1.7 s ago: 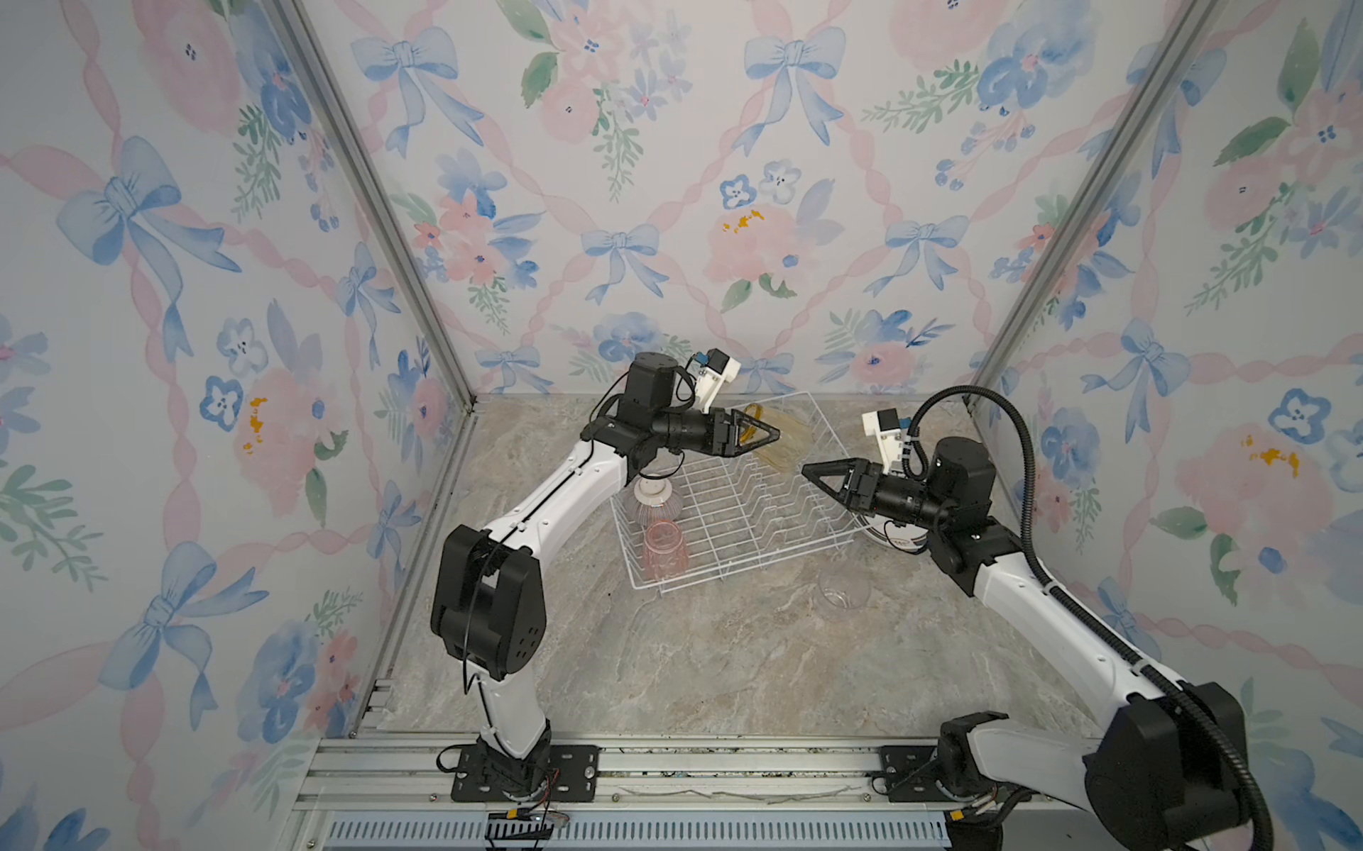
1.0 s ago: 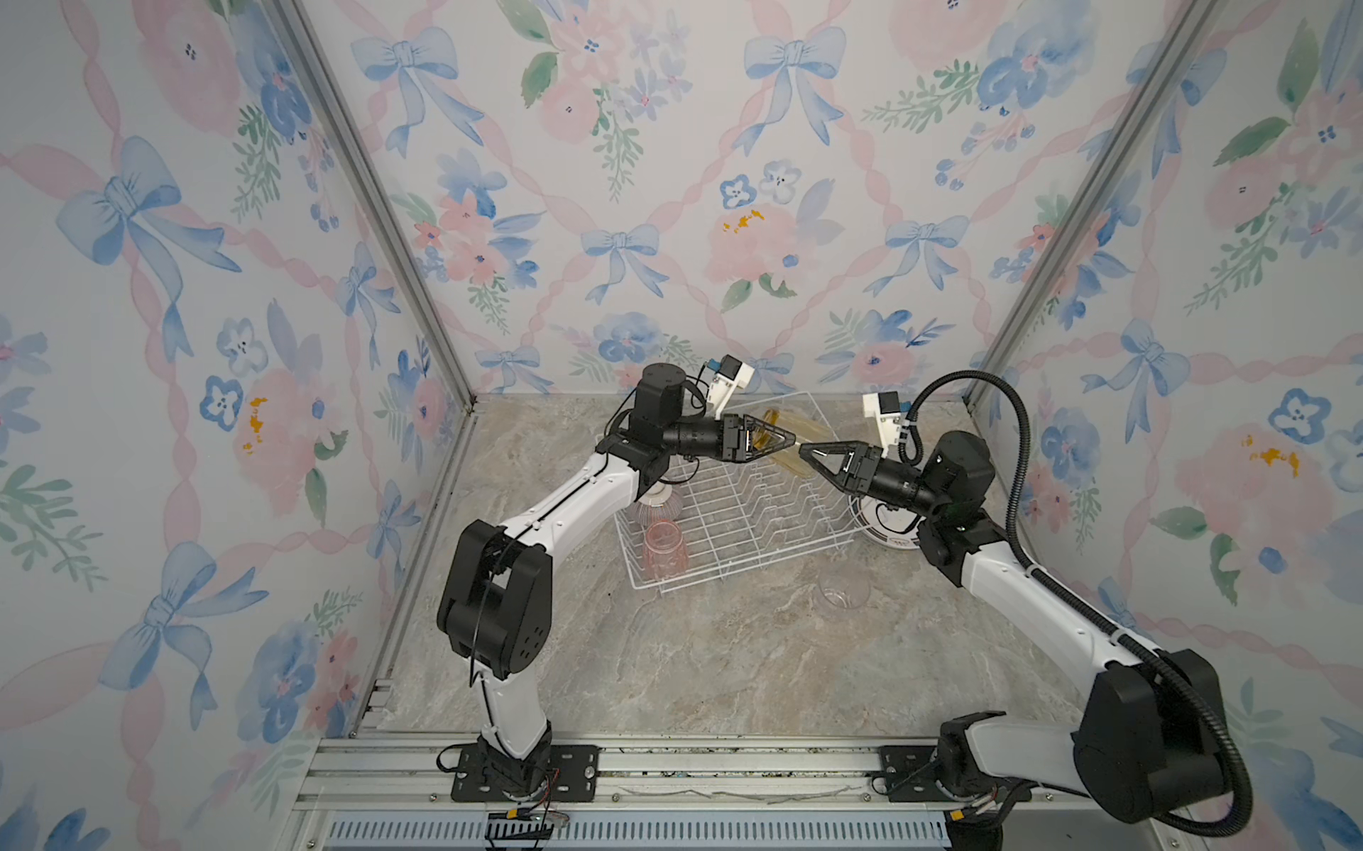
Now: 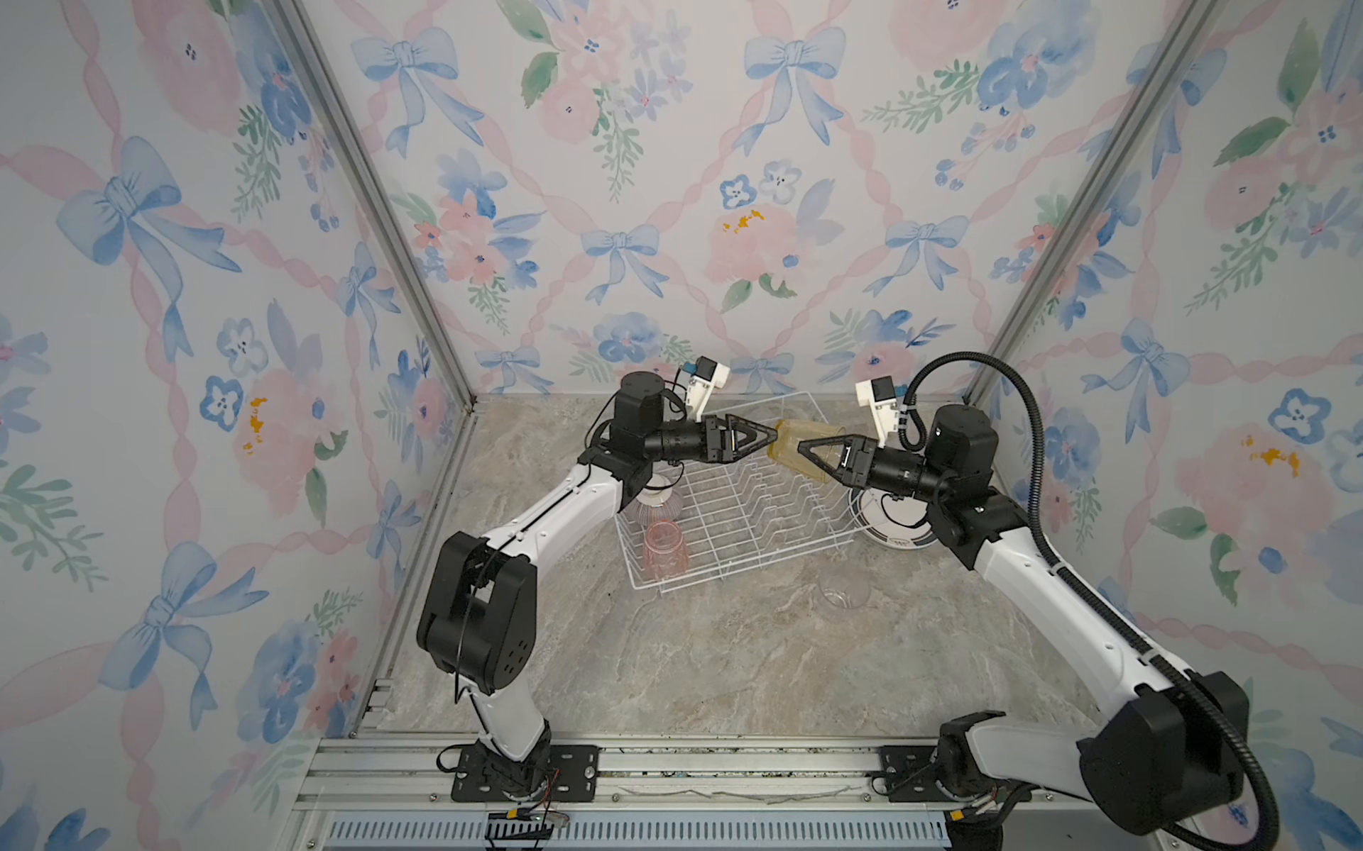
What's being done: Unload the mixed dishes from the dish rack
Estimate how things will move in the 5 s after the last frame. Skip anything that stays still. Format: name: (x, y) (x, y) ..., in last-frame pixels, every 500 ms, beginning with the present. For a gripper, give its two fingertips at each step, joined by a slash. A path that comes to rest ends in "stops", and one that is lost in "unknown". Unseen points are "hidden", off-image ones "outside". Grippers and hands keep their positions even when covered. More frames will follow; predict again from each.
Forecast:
yellow translucent cup: (797, 443) (783, 529) (775, 598) hidden hidden hidden (784, 602) stops
robot's left gripper: (757, 436)/(774, 436) (686, 437)/(722, 441) (634, 444)/(675, 446) (627, 458)/(670, 462) (625, 461)/(670, 465) (626, 463)/(671, 467) (623, 478)/(671, 484) (641, 518)/(693, 533) (641, 544)/(690, 559) stops
robot's right gripper: (799, 446)/(800, 447) (787, 529)/(789, 527) (773, 615)/(774, 612) (771, 627)/(772, 624) (771, 624)/(772, 622) (769, 628)/(774, 620) (762, 630)/(776, 606) (769, 557)/(790, 532) stops

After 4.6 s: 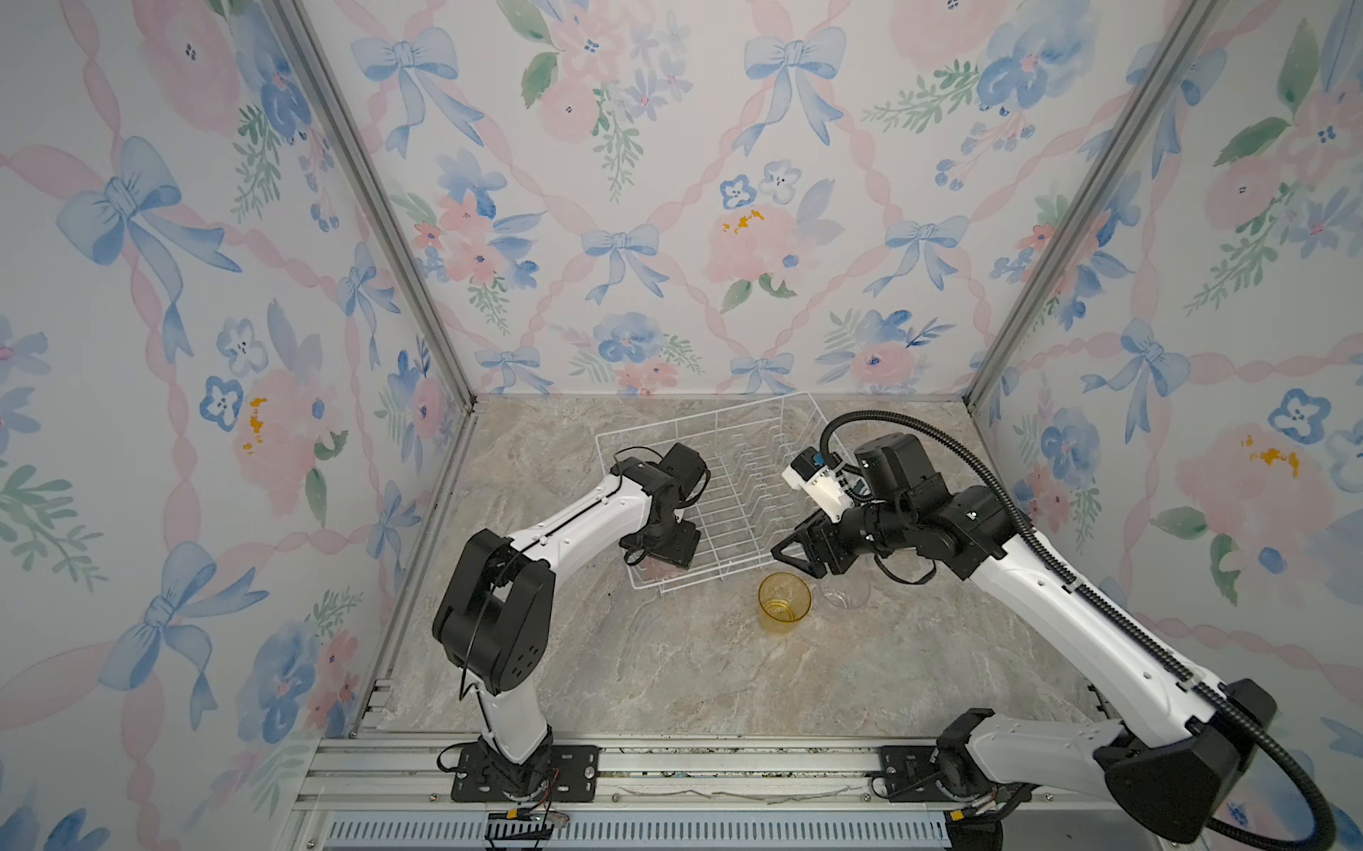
pink translucent cup: (664, 547) (677, 534) (689, 521) (705, 506) (727, 494) (742, 484) (747, 474) (750, 466) (755, 468) (734, 555) hidden
robot's left gripper: (645, 549)/(684, 561) (648, 548)/(681, 559) (648, 536)/(680, 543) (674, 504)/(703, 507) (705, 491)/(728, 491) (721, 482)/(739, 482) (735, 477)/(747, 475) (732, 471)/(748, 467) (715, 455)/(739, 455) (652, 457)/(697, 455) (624, 455)/(672, 454)
robot's right gripper: (775, 552)/(797, 532) (771, 554)/(793, 536) (762, 548)/(782, 538) (752, 546)/(768, 541) (758, 526)/(768, 526) (753, 493)/(757, 492) (753, 474)/(753, 474) (752, 465)/(751, 465) (754, 469)/(755, 469) (733, 568)/(734, 565) (730, 644)/(730, 641)

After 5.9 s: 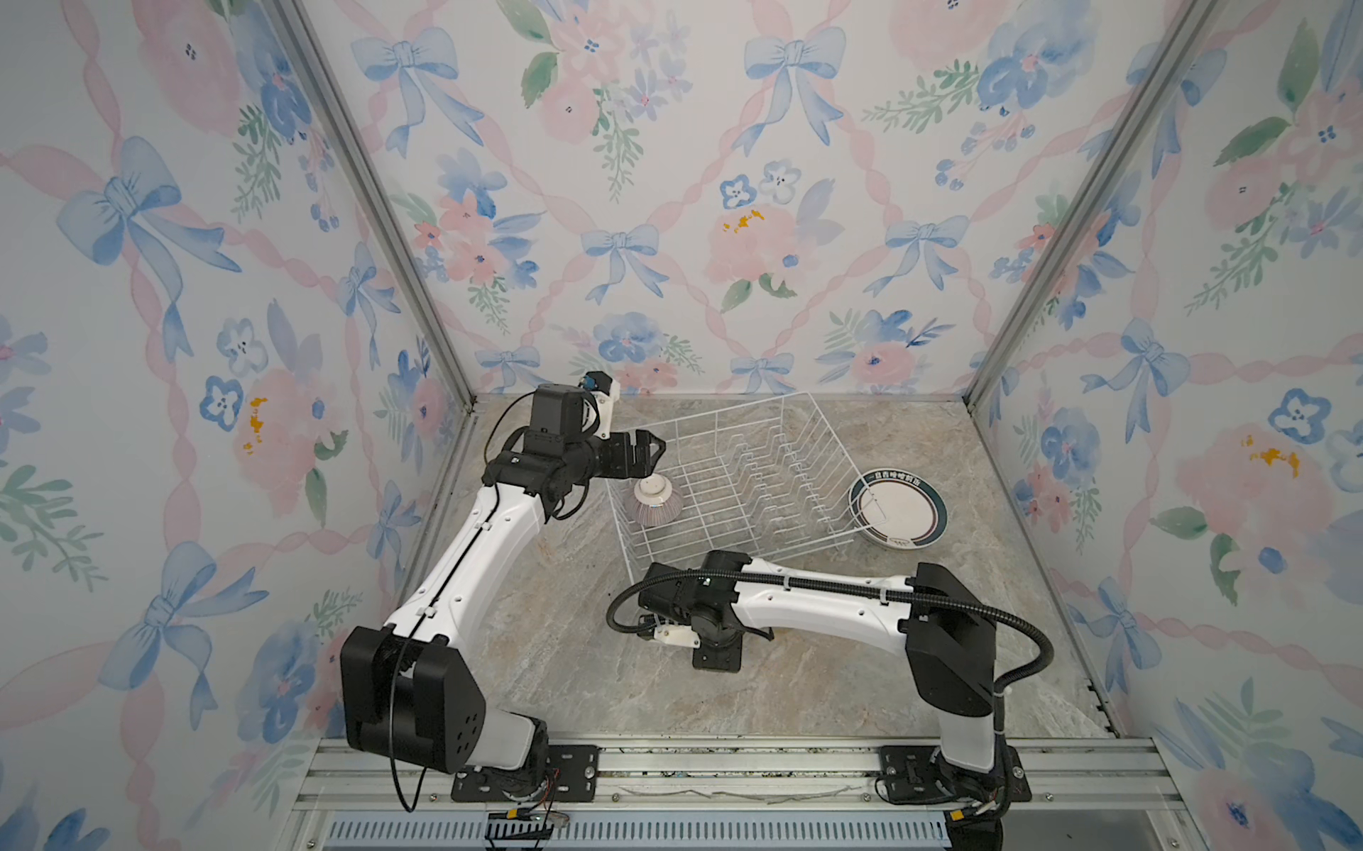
robot's left gripper: (613, 446)/(661, 447) (615, 450)/(662, 451) (616, 452)/(663, 453) (618, 468)/(665, 469) (638, 477)/(677, 485) (637, 487)/(670, 496) (639, 485)/(669, 494) (639, 488)/(668, 496) (643, 486)/(665, 493) (647, 486)/(666, 492) (655, 483)/(670, 486)
robot's right gripper: (719, 650)/(719, 648) (719, 647)/(720, 644) (719, 653)/(721, 628) (703, 604)/(713, 570) (728, 554)/(748, 527) (739, 544)/(760, 520) (740, 543)/(762, 520) (741, 545)/(763, 522) (741, 546)/(763, 523) (732, 535)/(755, 517) (716, 520)/(739, 514)

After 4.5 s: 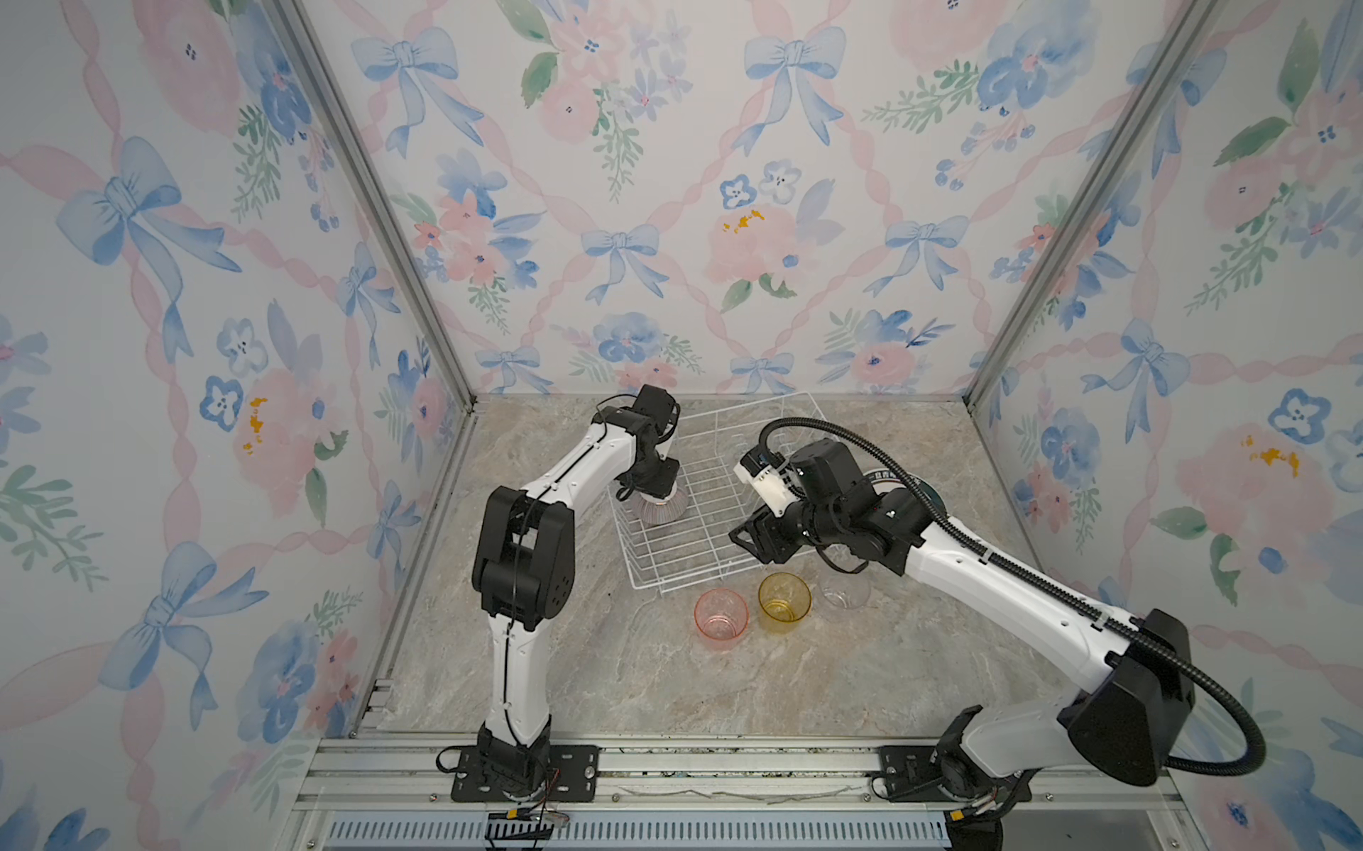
mauve striped bowl: (660, 496) (672, 481) (677, 474) (675, 474) (675, 474) (677, 474) (680, 472) (684, 469) stops
robot's left gripper: (647, 486)/(666, 492) (655, 483)/(670, 487) (650, 463)/(687, 473) (662, 457)/(692, 465) (664, 457)/(691, 465) (669, 457)/(687, 463) (671, 456)/(689, 460) stops
robot's right gripper: (732, 536)/(755, 517) (716, 520)/(739, 514) (719, 506)/(742, 504) (727, 496)/(751, 495) (736, 494)/(760, 493) (736, 495)/(759, 494) (722, 496)/(743, 498) (704, 505)/(723, 515) (691, 496)/(709, 508) (686, 478)/(701, 490) (689, 475)/(700, 483)

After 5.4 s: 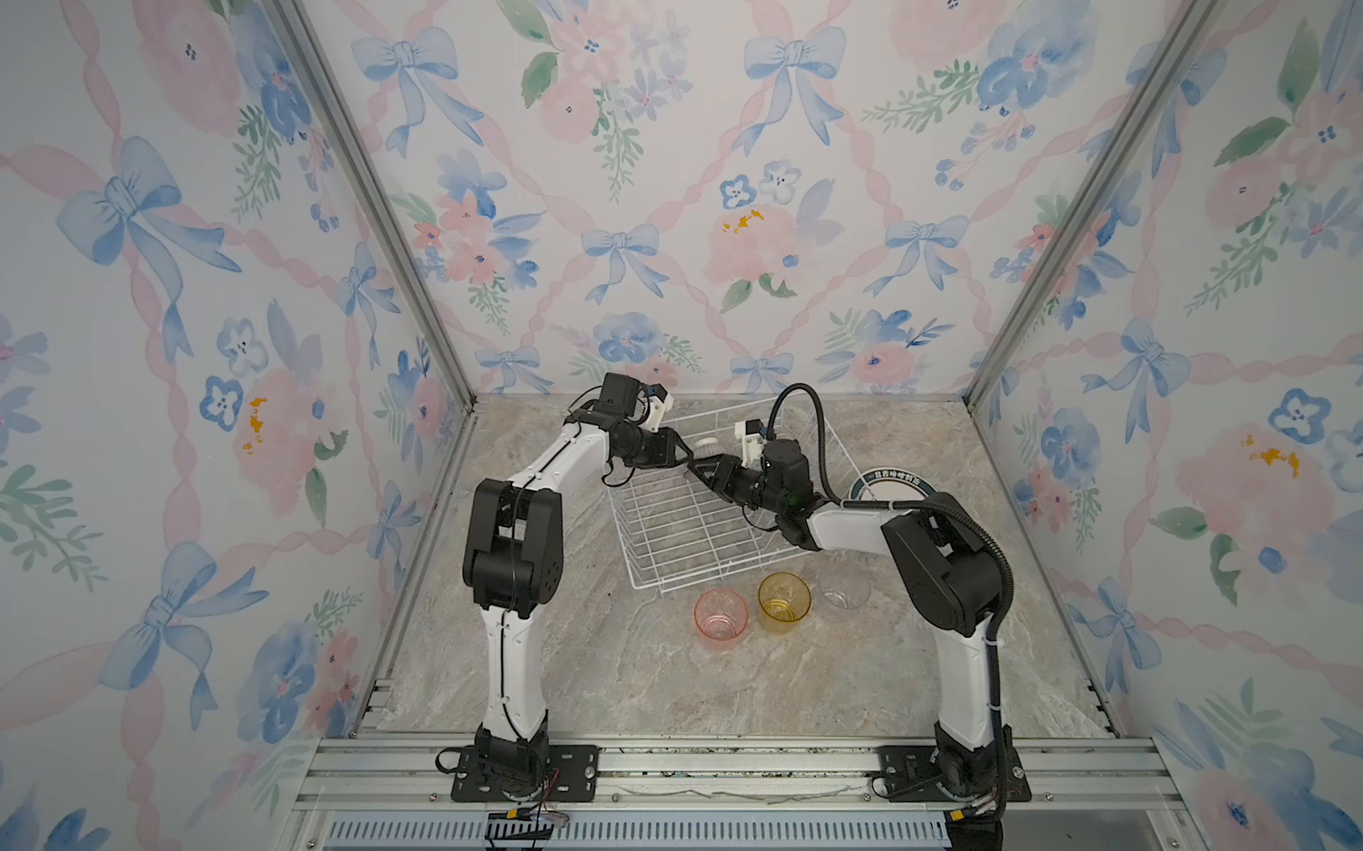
mauve striped bowl: (705, 460) (711, 500) (714, 515) (716, 528) (716, 528) (716, 528) (716, 528) (713, 514) (710, 493) (696, 485) (675, 485)
robot's left gripper: (677, 458)/(691, 457) (676, 465)/(690, 463) (671, 471)/(688, 470) (698, 484)/(725, 494) (697, 507)/(729, 522) (703, 513)/(727, 523) (709, 512)/(728, 521) (705, 500)/(722, 508) (697, 471)/(715, 477) (707, 445)/(724, 450) (715, 437)/(730, 440)
robot's right gripper: (688, 464)/(695, 470) (690, 458)/(698, 464) (701, 459)/(713, 465) (752, 460)/(773, 463) (793, 461)/(815, 465) (800, 464)/(822, 468) (799, 467)/(821, 471) (786, 473)/(805, 477) (764, 494)/(778, 500) (744, 501)/(752, 511) (736, 492)/(739, 505)

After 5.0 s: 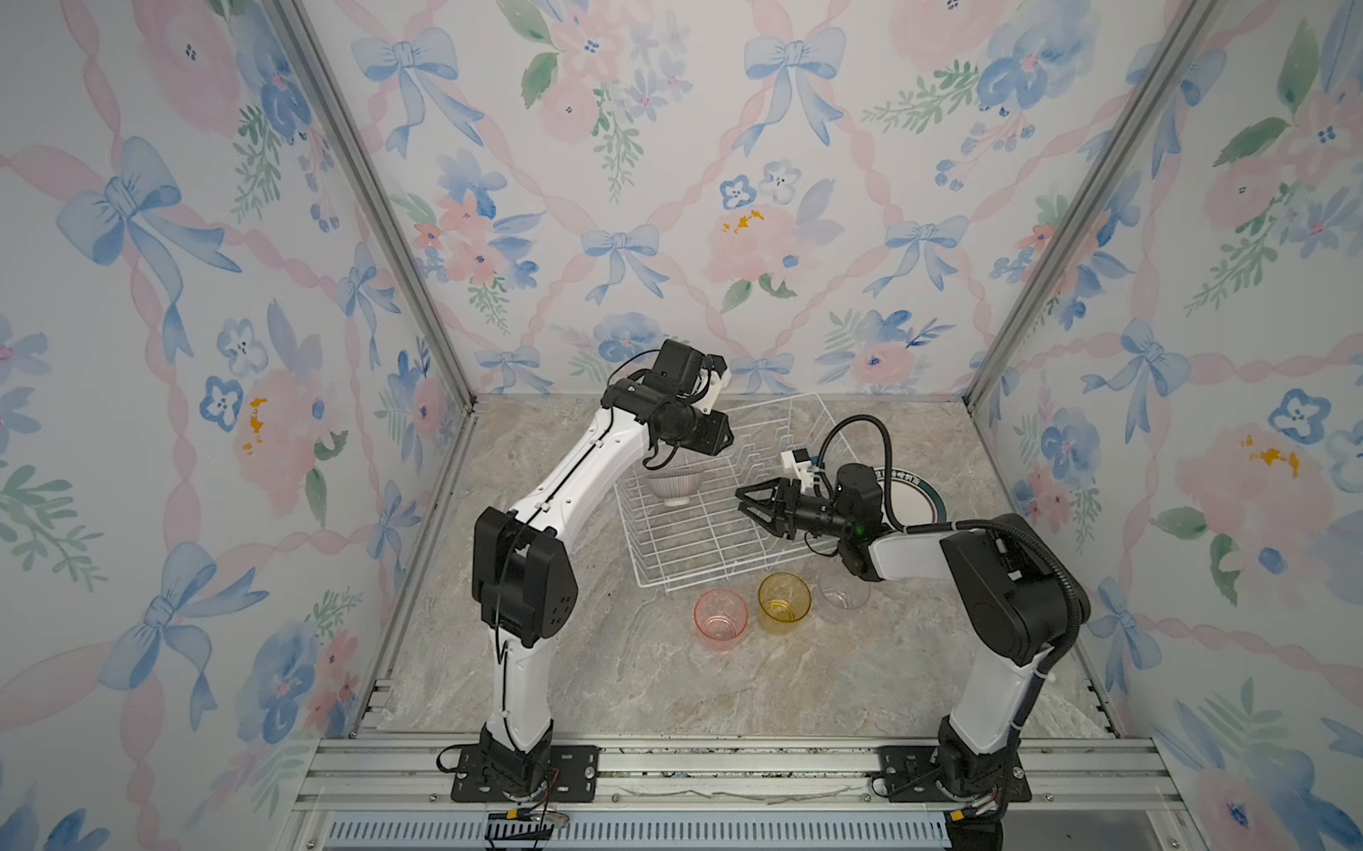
mauve striped bowl: (675, 485) (650, 496) (650, 496) (650, 496) (651, 497) (656, 497) (665, 496) (677, 493) (700, 471) (716, 478) (716, 515)
robot's left gripper: (715, 437)/(730, 440) (702, 444)/(718, 448) (669, 442)/(688, 445) (617, 444)/(638, 445) (605, 458)/(625, 458) (608, 459)/(627, 459) (611, 464)/(630, 463) (612, 465)/(630, 464) (609, 495)/(624, 494) (619, 511)/(633, 510) (619, 496)/(632, 495)
robot's right gripper: (736, 492)/(739, 505) (724, 488)/(739, 492) (714, 511)/(734, 508) (671, 500)/(694, 493) (658, 490)/(683, 482) (683, 486)/(700, 482) (694, 492)/(705, 490) (700, 493)/(701, 493) (723, 450)/(725, 450) (746, 461)/(747, 461) (712, 537)/(713, 535)

